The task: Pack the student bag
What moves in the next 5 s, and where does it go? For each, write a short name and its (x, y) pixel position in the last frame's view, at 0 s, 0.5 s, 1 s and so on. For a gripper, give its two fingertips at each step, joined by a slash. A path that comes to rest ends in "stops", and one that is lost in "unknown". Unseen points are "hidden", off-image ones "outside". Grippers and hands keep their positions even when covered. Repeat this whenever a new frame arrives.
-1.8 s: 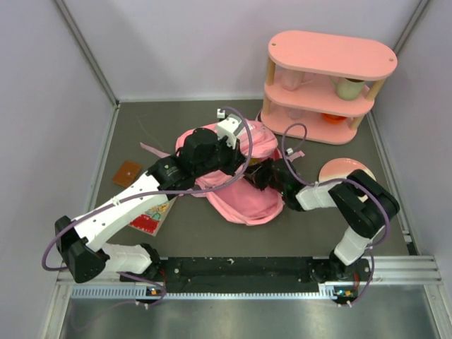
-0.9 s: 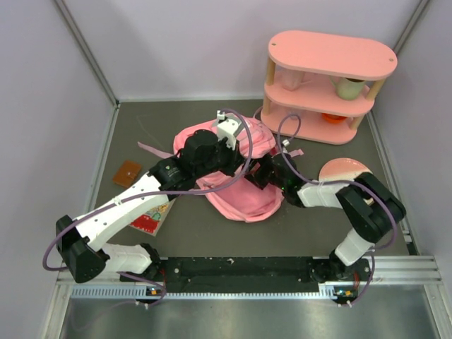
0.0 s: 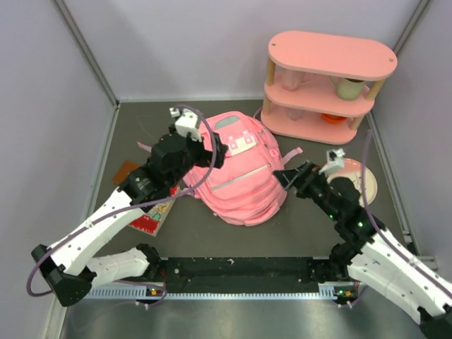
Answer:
red illustrated book: (152, 206) (152, 206) (150, 206) (157, 206) (160, 210) (164, 211) (165, 210) (166, 210) (166, 208) stops
robot's left gripper: (198, 140)/(224, 145) (129, 193)/(147, 176) (128, 199)/(143, 181) (143, 195)/(156, 179) (144, 204)/(157, 188) (146, 212)/(159, 196) (146, 213)/(159, 197) (147, 213)/(159, 197) (147, 213)/(159, 197) (147, 213)/(159, 197) (126, 182)/(143, 165)
robot's right gripper: (274, 171)/(288, 176) (209, 193)/(225, 192) (173, 201)/(190, 200) (165, 205)/(182, 203) (164, 209)/(182, 208) (175, 206)/(181, 205) (177, 204)/(181, 204) (176, 204)/(180, 203) (170, 203)/(176, 201) (172, 202)/(172, 202) (179, 206)/(179, 206)

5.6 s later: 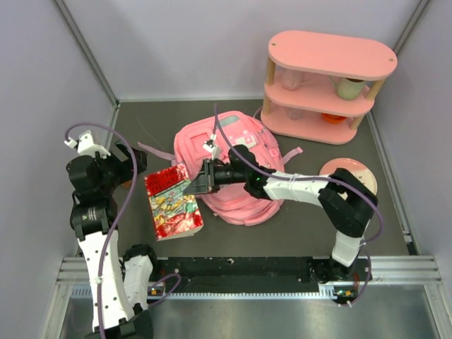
red illustrated book: (173, 202) (208, 184) (228, 179) (229, 180) (226, 183) (221, 187) (213, 185) (211, 174) (213, 166) (215, 170) (261, 170)
robot's left gripper: (124, 163)/(145, 152) (143, 150)/(161, 146) (183, 160)/(199, 162) (200, 160)/(212, 161) (208, 163)/(217, 162) (221, 163)/(222, 163) (203, 164)/(206, 164) (194, 158)/(196, 157) (193, 148)/(194, 147) (195, 151)/(197, 150) (182, 156)/(200, 154)
robot's right gripper: (184, 192)/(185, 192) (220, 178)/(221, 178) (245, 173)/(245, 173) (244, 174)/(244, 174) (241, 176)/(241, 176) (235, 178)/(236, 178) (245, 187)/(253, 189) (235, 192)/(240, 196) (223, 181)/(225, 192) (221, 179)/(221, 180) (260, 177)/(261, 178)

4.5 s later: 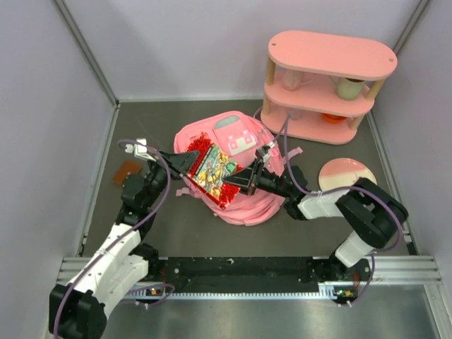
red illustrated book: (215, 170) (266, 170) (307, 169) (331, 169) (331, 170) (329, 171) (331, 172) (292, 181) (255, 188) (243, 175) (235, 167)
robot's left gripper: (195, 152)/(198, 151) (182, 158)/(201, 155) (228, 172)/(246, 185) (251, 194)/(260, 206) (255, 205)/(261, 214) (255, 209)/(255, 209) (238, 168)/(238, 168) (226, 154)/(226, 154) (232, 155)/(232, 155) (236, 157)/(236, 157) (236, 157)/(236, 157)
robot's right gripper: (222, 180)/(222, 181) (267, 177)/(269, 178) (320, 180)/(322, 182) (331, 181)/(334, 183) (331, 182)/(333, 184) (328, 182)/(331, 184) (331, 183)/(333, 185) (301, 190)/(303, 191) (261, 193)/(263, 194) (238, 167)/(239, 169) (236, 170)/(244, 180)

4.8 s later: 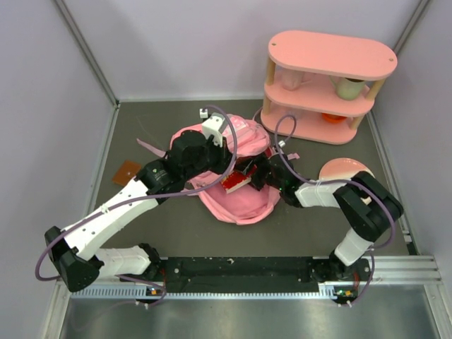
pink backpack: (227, 167) (227, 168) (227, 167) (226, 167) (227, 167) (228, 169) (228, 169) (228, 168) (223, 167) (214, 168) (213, 169)
red illustrated book: (236, 167) (235, 167) (232, 158) (230, 156) (231, 157) hidden hidden hidden hidden hidden hidden
robot's left gripper: (235, 156)/(235, 156) (236, 157)/(236, 157) (237, 159)/(237, 159) (239, 159)/(239, 159) (240, 162)/(240, 162) (242, 170)/(259, 180) (178, 168)/(201, 166) (182, 182)/(199, 176) (199, 184)/(199, 184) (196, 198)/(196, 198) (205, 202)/(205, 202)
robot's right gripper: (233, 167)/(241, 177) (241, 178)/(242, 179) (234, 155)/(234, 156) (235, 157)/(241, 168) (260, 185)/(272, 191) (286, 187)/(302, 198) (268, 196)/(285, 206) (260, 202)/(269, 208) (272, 194)/(272, 194) (265, 174)/(266, 174) (267, 150)/(283, 154)

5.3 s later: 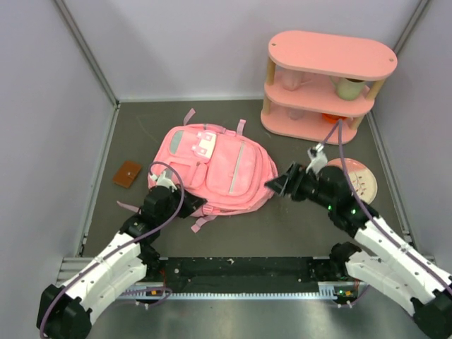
robot's right gripper: (266, 183)/(277, 185) (242, 224)/(248, 225) (222, 214)/(230, 215) (211, 218)/(218, 216) (220, 217)/(227, 215) (218, 215)/(226, 213) (218, 216)/(223, 214) (225, 213)/(225, 213) (233, 214)/(242, 213) (215, 216)/(226, 214) (222, 210)/(223, 210)

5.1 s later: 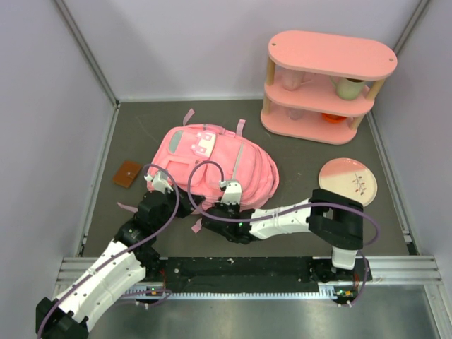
robot's left gripper: (204, 197)/(204, 197) (203, 197)/(203, 197) (201, 198)/(201, 198) (201, 199)/(201, 199) (200, 199)/(200, 199) (201, 199)/(201, 199) (201, 199)/(201, 199) (201, 199)/(201, 199) (200, 201)/(200, 201) (192, 202)/(207, 199) (190, 211)/(205, 208)
robot's right gripper: (222, 210)/(222, 210) (238, 213)/(238, 213) (248, 216)/(264, 215) (233, 211)/(249, 210) (234, 211)/(245, 211) (235, 215)/(247, 214) (237, 213)/(242, 213) (238, 213)/(238, 213) (255, 212)/(255, 212) (255, 214)/(255, 214) (255, 217)/(255, 217)

